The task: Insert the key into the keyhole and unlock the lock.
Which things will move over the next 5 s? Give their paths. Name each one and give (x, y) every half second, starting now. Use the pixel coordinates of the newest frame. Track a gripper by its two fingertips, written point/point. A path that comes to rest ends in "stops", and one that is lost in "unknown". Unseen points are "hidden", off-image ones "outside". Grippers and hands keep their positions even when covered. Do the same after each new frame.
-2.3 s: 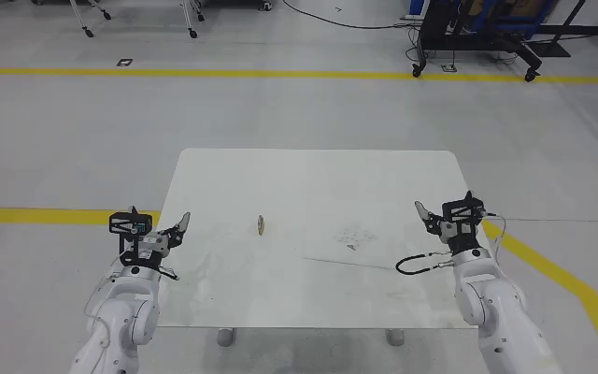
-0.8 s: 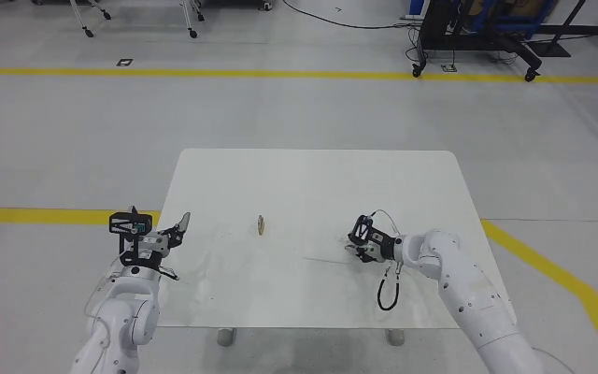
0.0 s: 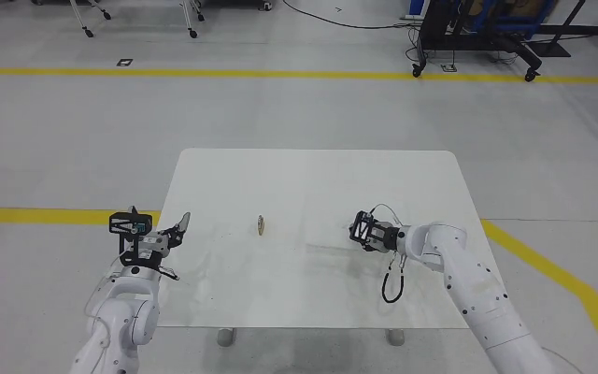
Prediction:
small silver key: hidden hidden hidden hidden hidden hidden hidden (335, 205) (337, 197) (338, 187) (329, 185)
robot's left gripper: (135, 208)/(195, 215) (135, 208)/(195, 215) (251, 192)/(298, 226) (305, 200)/(340, 235) (301, 203)/(334, 237) (301, 203)/(334, 237) (228, 155)/(280, 186) (197, 166)/(254, 193) (197, 166)/(254, 194) (242, 205)/(272, 199) (272, 218)/(287, 202)
robot's right gripper: (349, 232)/(350, 232) (348, 231)/(348, 231) (348, 231)/(348, 231) (348, 231)/(348, 231) (348, 231)/(348, 231) (348, 231)/(348, 231) (348, 231)/(348, 231) (335, 214)/(335, 213) (334, 197)/(334, 196) (343, 170)/(343, 170) (335, 173)/(335, 173)

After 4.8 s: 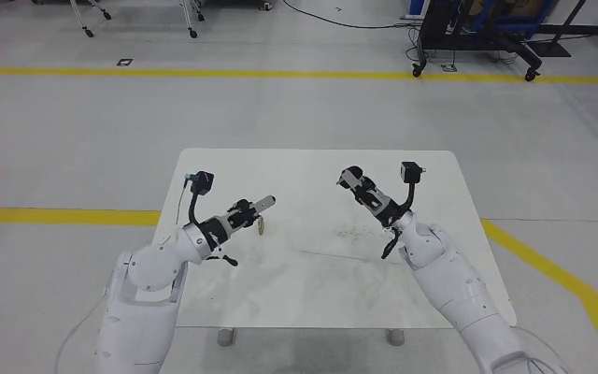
small silver key: (338, 182) (316, 189) (299, 196) (293, 201) (290, 204) stops
robot's left gripper: (252, 208)/(274, 199) (283, 219)/(298, 205) (291, 211)/(296, 208) (286, 205)/(288, 204) (287, 205)/(289, 205) (284, 203)/(285, 203) (282, 205)/(289, 201) (285, 204)/(285, 203) (282, 202)/(282, 202) (284, 203)/(285, 202) (286, 206)/(292, 203)
robot's right gripper: (343, 170)/(343, 170) (321, 174)/(321, 174) (300, 183)/(300, 183) (296, 187)/(296, 187) (292, 190)/(292, 191) (291, 191)/(291, 191) (288, 193)/(288, 193) stops

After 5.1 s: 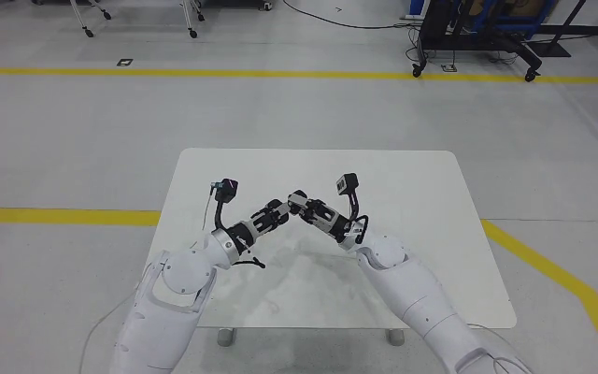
small silver key: (289, 204) (288, 203) (287, 202) (286, 201) (286, 199) (290, 206) (294, 214) (299, 223) (327, 208) (334, 205) (335, 205)
robot's left gripper: (288, 207)/(291, 205) (288, 205)/(289, 205) (288, 205)/(288, 205) (283, 201)/(283, 201) (280, 198)/(280, 198) (294, 222)/(294, 222) (297, 226)/(298, 226) (296, 224)/(296, 224) (258, 223)/(290, 225) (251, 218)/(292, 235) (247, 214)/(278, 225)
robot's right gripper: (288, 195)/(288, 195) (287, 196)/(287, 196) (288, 193)/(286, 197) (293, 190)/(289, 196) (306, 187)/(293, 204) (314, 208)/(305, 218) (306, 216)/(302, 221) (301, 223)/(300, 223) (331, 203)/(331, 203) (339, 202)/(339, 202) (339, 202)/(338, 202)

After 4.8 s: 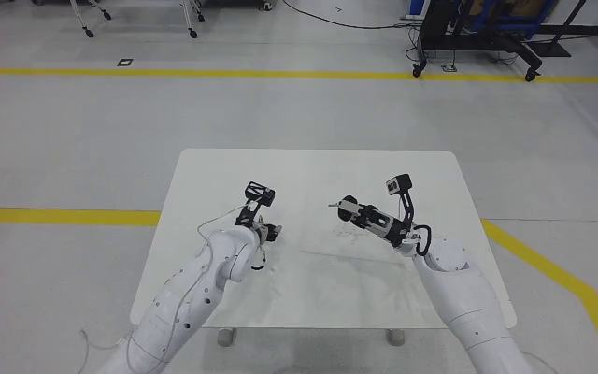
small silver key: (335, 205) (335, 205) (335, 205) (335, 205) (335, 205) (335, 205) (307, 197) (306, 194) (302, 189) (300, 184) (299, 208)
brass padlock: (261, 224) (261, 224) (261, 224) (265, 226) (267, 214) (266, 194) (284, 208) (288, 205) (285, 192) (278, 191) (290, 199)
robot's left gripper: (246, 214)/(285, 231) (245, 213)/(280, 222) (240, 217)/(282, 227) (254, 219)/(266, 221) (264, 216)/(265, 216) (265, 189)/(265, 189) (282, 200)/(282, 200) (287, 199)/(287, 199) (288, 185)/(288, 185) (283, 183)/(283, 182) (296, 194)/(296, 194)
robot's right gripper: (339, 202)/(338, 202) (339, 202)/(338, 202) (339, 202)/(338, 202) (339, 202)/(338, 202) (339, 202)/(338, 202) (339, 202)/(338, 202) (311, 194)/(311, 195) (309, 192)/(309, 192) (305, 187)/(306, 187) (305, 182)/(305, 182) (301, 205)/(302, 205)

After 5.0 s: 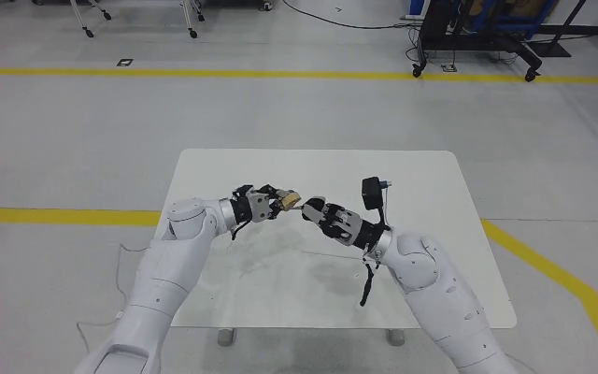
small silver key: (299, 208) (303, 215) (305, 221) (307, 227) (312, 232) stops
brass padlock: (290, 199) (294, 203) (299, 209) (304, 216) (306, 221) (308, 224) stops
robot's left gripper: (296, 194)/(296, 194) (302, 199)/(302, 199) (308, 208)/(308, 208) (310, 213)/(310, 213) (313, 218)/(313, 217) (315, 223)/(315, 222) stops
robot's right gripper: (301, 205)/(302, 205) (307, 213)/(307, 213) (291, 238)/(291, 237) (306, 229)/(306, 228) (313, 232)/(313, 232) (315, 233)/(315, 232) (315, 232)/(315, 232) (317, 229)/(317, 228) stops

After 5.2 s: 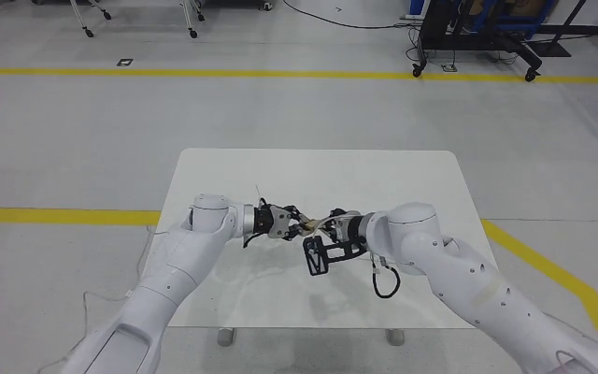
small silver key: (311, 228) (311, 215) (305, 194) (298, 197) (299, 198) (300, 199) (301, 198) (303, 196) (302, 196) stops
brass padlock: (310, 224) (309, 210) (297, 187) (290, 187) (292, 189) (293, 190) (294, 189) (296, 188) (295, 188) stops
robot's left gripper: (317, 223)/(317, 223) (311, 207)/(311, 206) (297, 178)/(297, 178) (293, 178)/(293, 177) (295, 179)/(295, 179) (297, 181)/(296, 180) (297, 181)/(297, 180) (297, 180)/(297, 180) (296, 179)/(296, 179) (290, 174)/(290, 173) (292, 179)/(292, 179)
robot's right gripper: (321, 227)/(320, 226) (319, 237)/(317, 196) (314, 231)/(330, 172) (303, 214)/(313, 187) (294, 212)/(303, 189) (296, 206)/(300, 195) (299, 198)/(300, 197) (300, 195)/(301, 194) (305, 190)/(306, 189) (291, 215)/(318, 174) (286, 232)/(308, 186)

